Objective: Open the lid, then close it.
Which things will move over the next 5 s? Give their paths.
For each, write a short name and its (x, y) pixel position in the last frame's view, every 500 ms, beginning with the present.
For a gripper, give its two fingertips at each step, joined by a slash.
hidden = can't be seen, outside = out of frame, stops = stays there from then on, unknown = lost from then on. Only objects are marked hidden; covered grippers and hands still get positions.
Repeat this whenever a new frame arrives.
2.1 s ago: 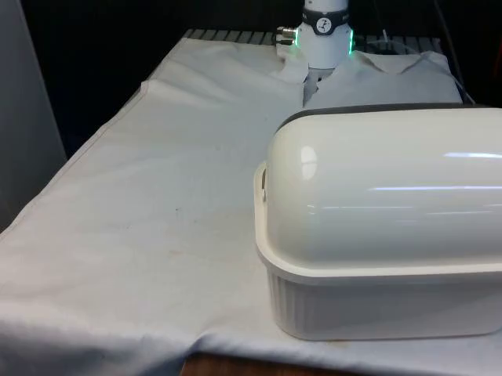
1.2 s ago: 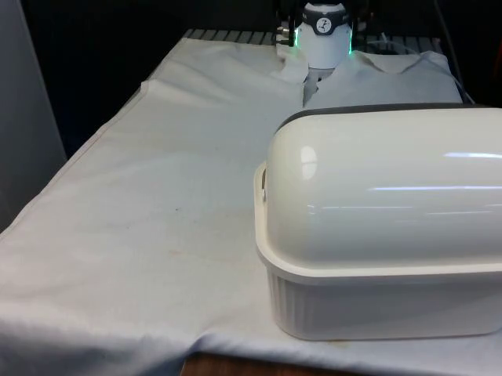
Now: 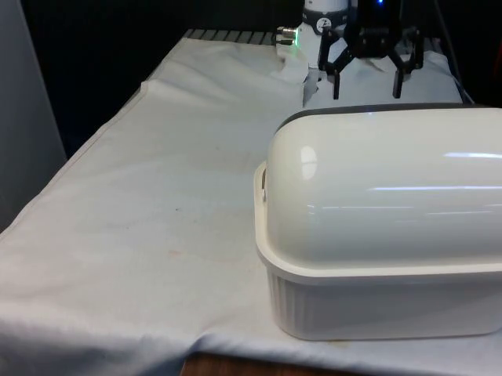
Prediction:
gray translucent lid with copper handle: (384, 136) (384, 136) (384, 136) (385, 137) (386, 138) (388, 135) (389, 133) (391, 124) (394, 120) (398, 123) (398, 123)
black two-finger gripper: (336, 99)/(396, 98) (337, 121)/(398, 120) (347, 138)/(391, 136) (359, 142)/(384, 142) (371, 144)/(377, 144) (377, 135)/(383, 135) (382, 126)/(389, 126) (391, 111)/(397, 111) (404, 104)/(410, 104) (415, 99)/(422, 99) (433, 80)/(442, 79)

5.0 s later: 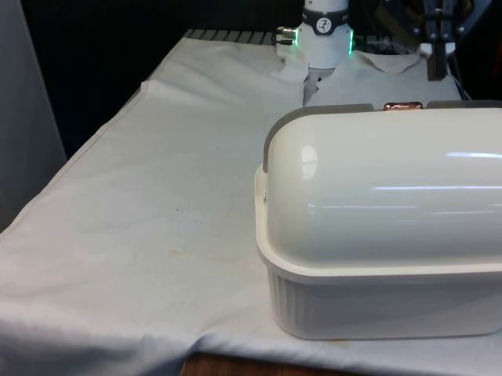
black two-finger gripper: (433, 80)/(442, 79) (433, 66)/(461, 65) (433, 52)/(481, 51) (430, 42)/(497, 41) (418, 49)/(500, 48) (419, 52)/(500, 50) (453, 60)/(484, 59) (462, 77)/(470, 77) (456, 91)/(463, 91) (448, 97)/(456, 97) (439, 103)/(447, 103)

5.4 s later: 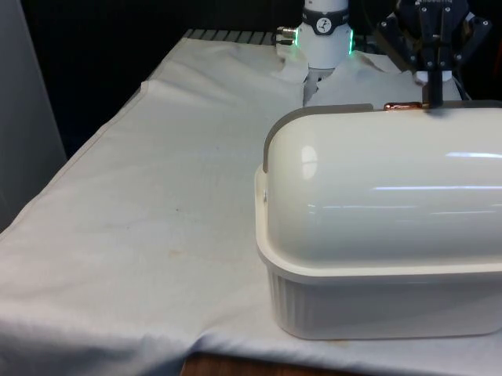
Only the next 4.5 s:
gray translucent lid with copper handle: (398, 123) (398, 123) (396, 122) (393, 121) (391, 126) (389, 132) (387, 136) stops
black two-finger gripper: (431, 107)/(439, 107) (416, 112)/(423, 112) (411, 111)/(419, 111) (405, 110)/(412, 110) (397, 117)/(403, 117) (388, 124)/(395, 124) (380, 130)/(387, 130) (376, 124)/(382, 124) (366, 113)/(384, 112) (356, 111)/(392, 110)

